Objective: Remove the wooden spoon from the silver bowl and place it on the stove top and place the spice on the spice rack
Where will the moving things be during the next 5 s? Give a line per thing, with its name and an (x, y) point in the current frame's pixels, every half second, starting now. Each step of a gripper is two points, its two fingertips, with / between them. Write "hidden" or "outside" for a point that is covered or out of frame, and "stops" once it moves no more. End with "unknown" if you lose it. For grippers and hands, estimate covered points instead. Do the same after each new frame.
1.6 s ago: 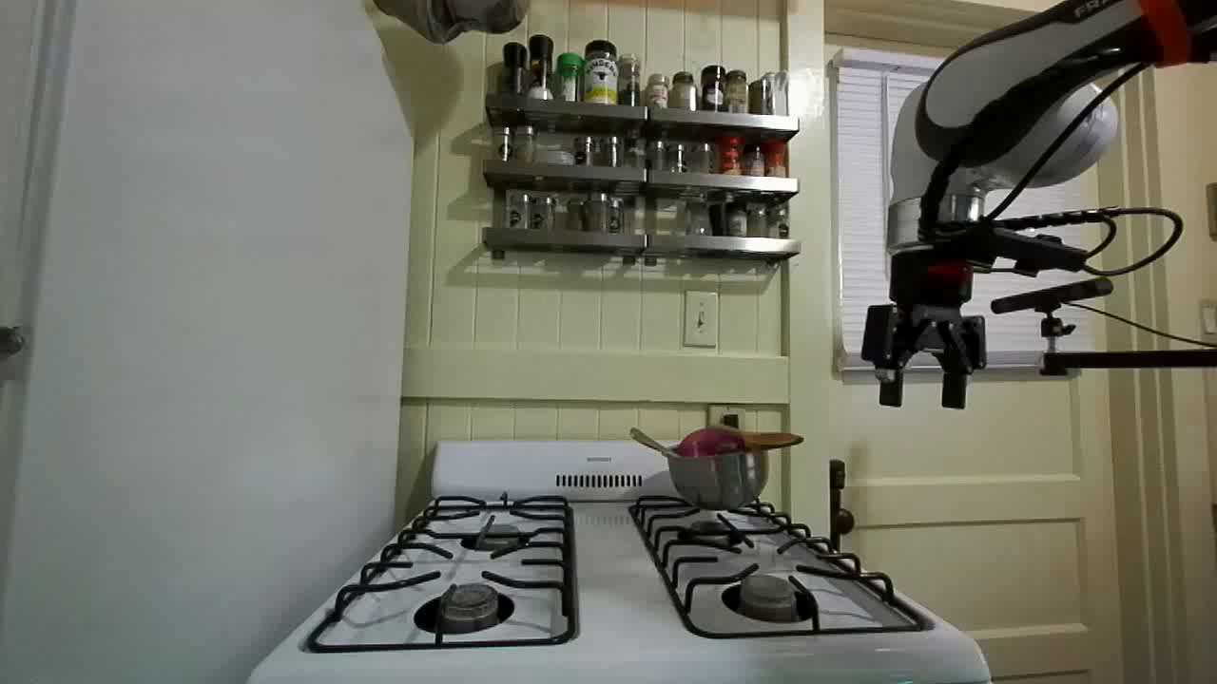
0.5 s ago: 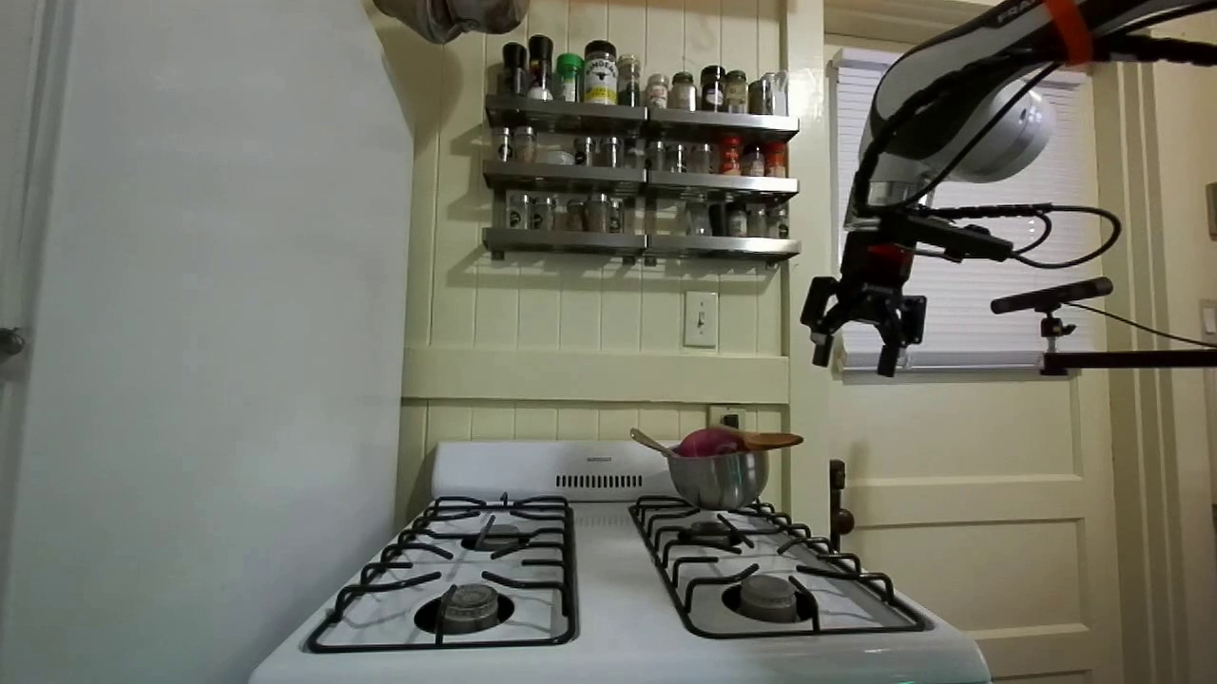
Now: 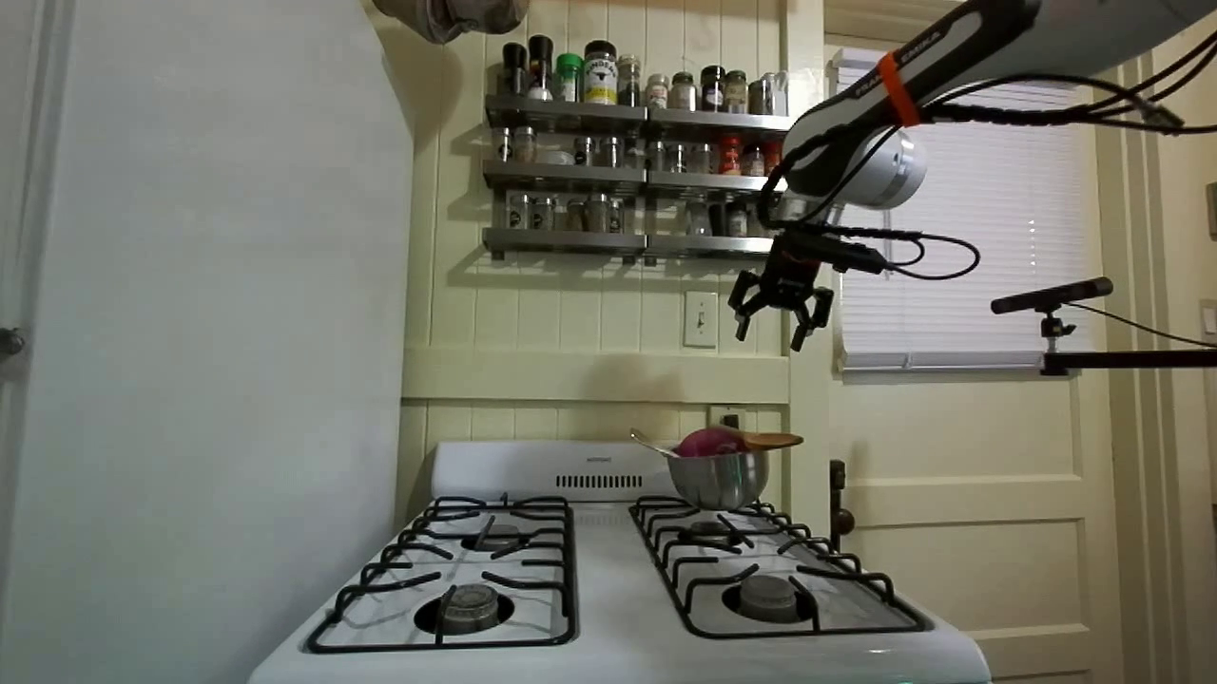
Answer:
wooden spoon: (759, 441) (759, 441) (759, 441) (759, 441) (759, 441) (759, 441) (759, 441) (759, 441) (758, 440) (758, 430) (766, 382)
gripper: (792, 350)/(742, 342) (770, 373)/(721, 372) (770, 373)/(721, 372) (764, 397)/(716, 396) (757, 416)/(712, 415) (750, 425)/(714, 425) (750, 433)/(719, 432) (746, 437)/(719, 437) (744, 441)/(725, 441) (745, 440)/(734, 440) (754, 387)/(744, 387)

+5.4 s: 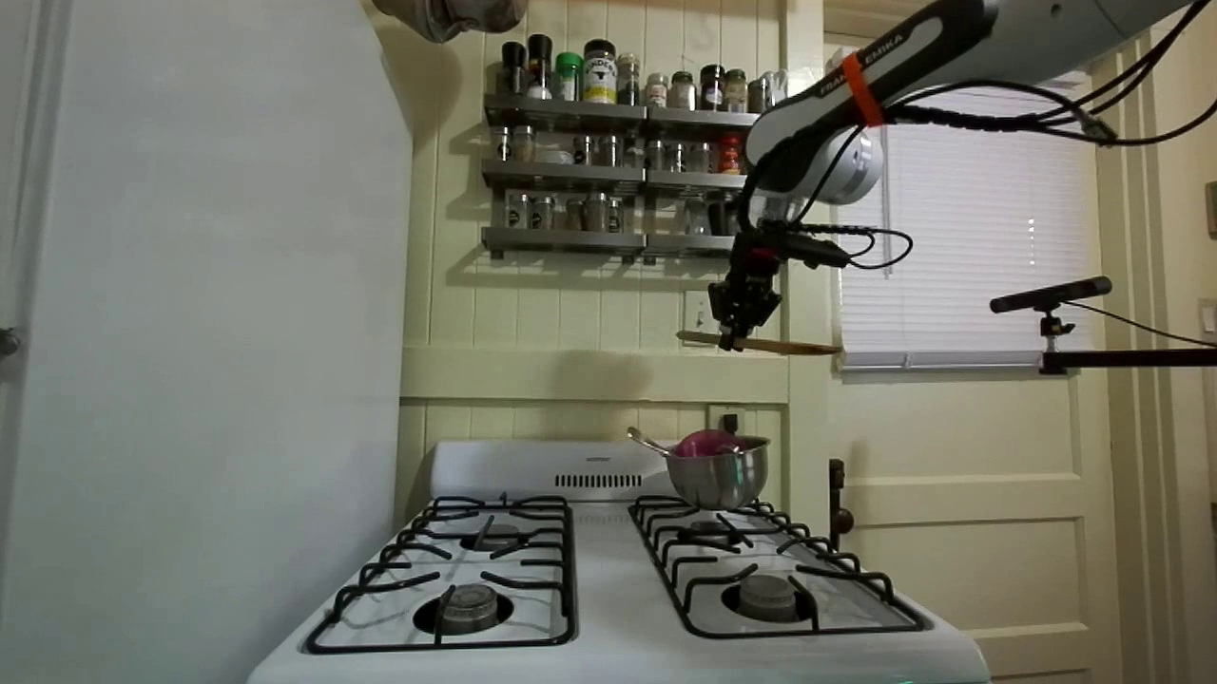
wooden spoon: (761, 344) (714, 315) (671, 325) (623, 369) (570, 402) (557, 417) (544, 450) (531, 488) (517, 525) (515, 532) (515, 535)
gripper: (737, 352)/(728, 351) (679, 314)/(671, 315) (639, 333)/(628, 333) (592, 379)/(578, 380) (535, 408)/(520, 409) (527, 422)/(513, 423) (503, 468)/(489, 470) (492, 510)/(478, 511) (492, 526)/(478, 527) (491, 533)/(477, 534) (501, 530)/(469, 534)

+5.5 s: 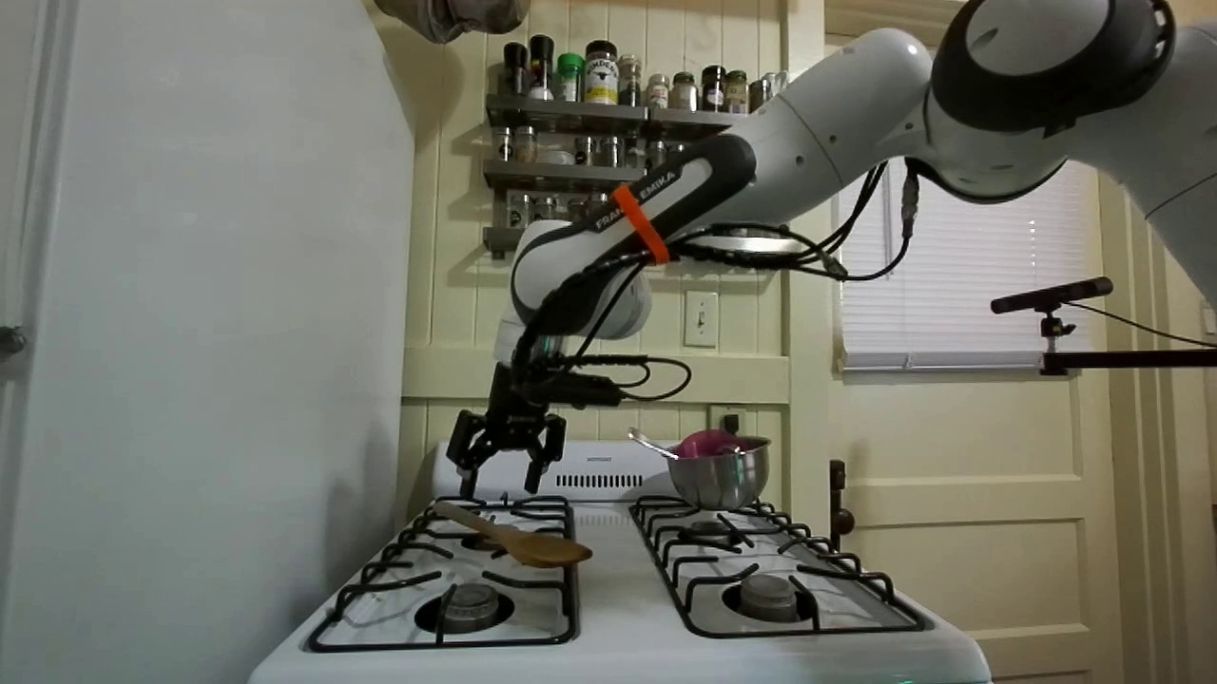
gripper: (527, 493)/(469, 500) (619, 396)/(563, 395) (710, 357)/(657, 351) (729, 359)/(680, 352) (767, 370)/(718, 371) (765, 369)/(716, 370) (765, 369)/(716, 370) (767, 374)/(717, 375) (771, 387)/(713, 389) (766, 407)/(709, 406) (755, 408)/(700, 405)

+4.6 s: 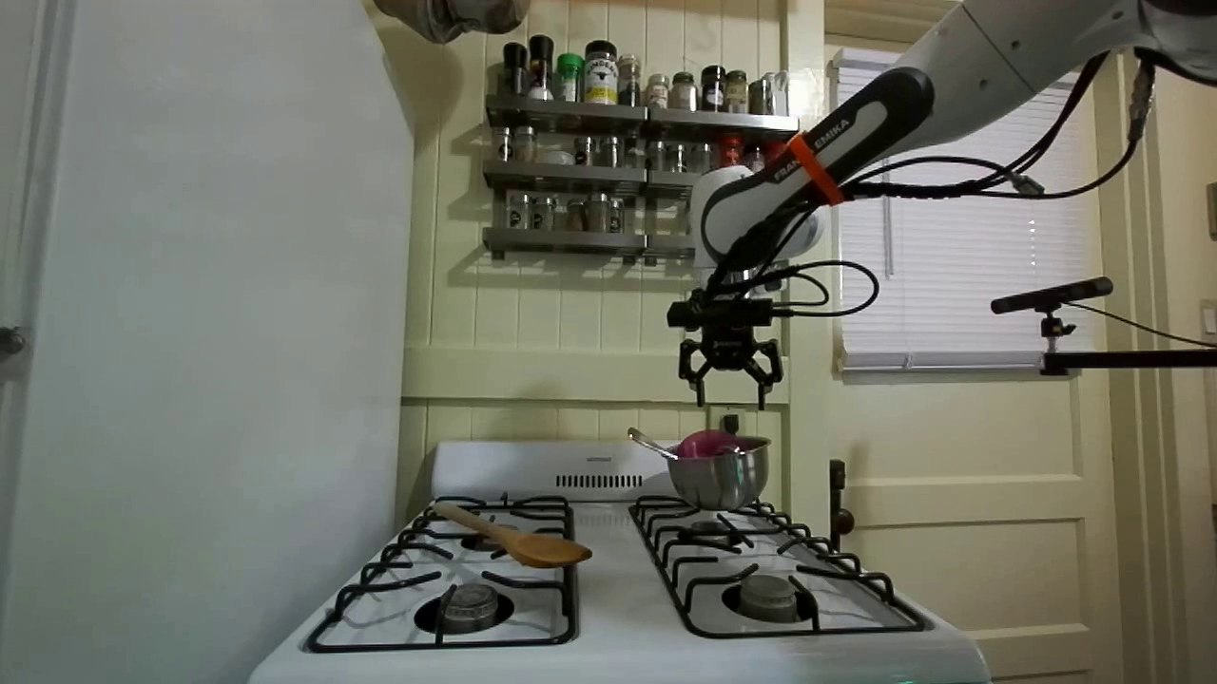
small glass spice jar: (719, 466) (719, 466) (719, 466) (719, 466) (719, 466) (719, 466) (719, 466) (719, 466) (718, 464) (716, 450) (721, 402)
gripper: (761, 408)/(705, 406) (755, 408)/(700, 405) (740, 416)/(690, 410) (719, 430)/(686, 421) (721, 437)/(690, 429) (732, 444)/(701, 439) (736, 452)/(702, 447) (734, 463)/(700, 457) (731, 469)/(705, 465) (732, 451)/(706, 446) (739, 415)/(712, 410)

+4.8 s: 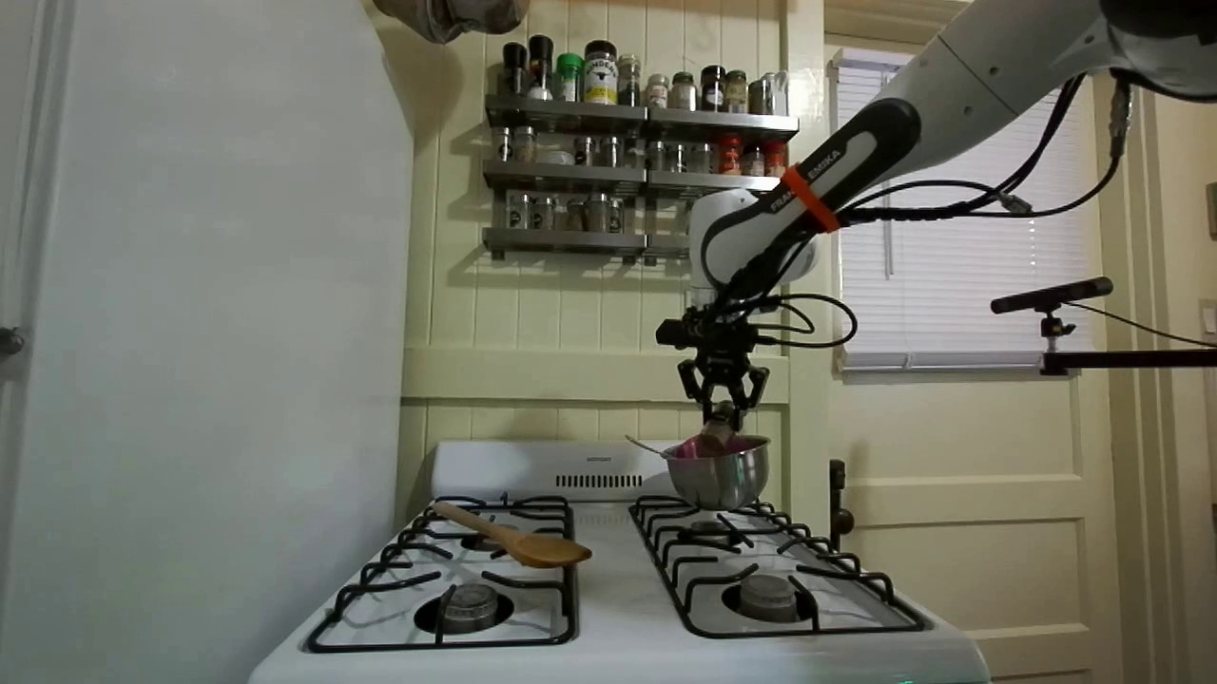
small glass spice jar: (717, 429) (726, 362) (734, 262) (738, 192) (730, 190) (712, 194) (692, 202) (686, 209) (676, 213) stops
gripper: (737, 429)/(710, 425) (743, 365)/(715, 360) (754, 256)/(726, 252) (754, 186)/(730, 177) (752, 188)/(728, 179) (724, 186)/(702, 175) (711, 201)/(691, 188) (706, 208)/(687, 194) (691, 208)/(674, 193) stops

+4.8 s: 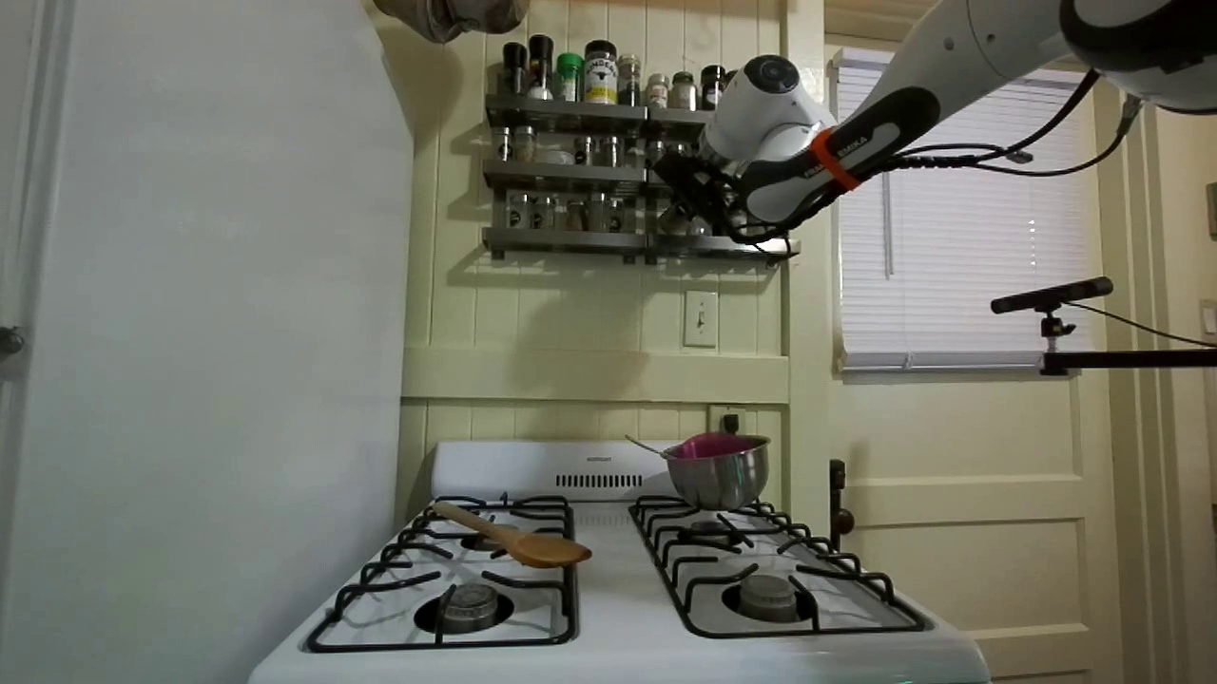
gripper: (690, 218)/(674, 203) (689, 214)/(671, 200) (681, 211)/(661, 201) (679, 209)/(658, 201) (680, 211)/(659, 204) (685, 213)/(664, 207) (684, 220)/(663, 215) (691, 219)/(656, 212) (695, 213)/(653, 208) (698, 215)/(655, 213) (716, 213)/(673, 214)

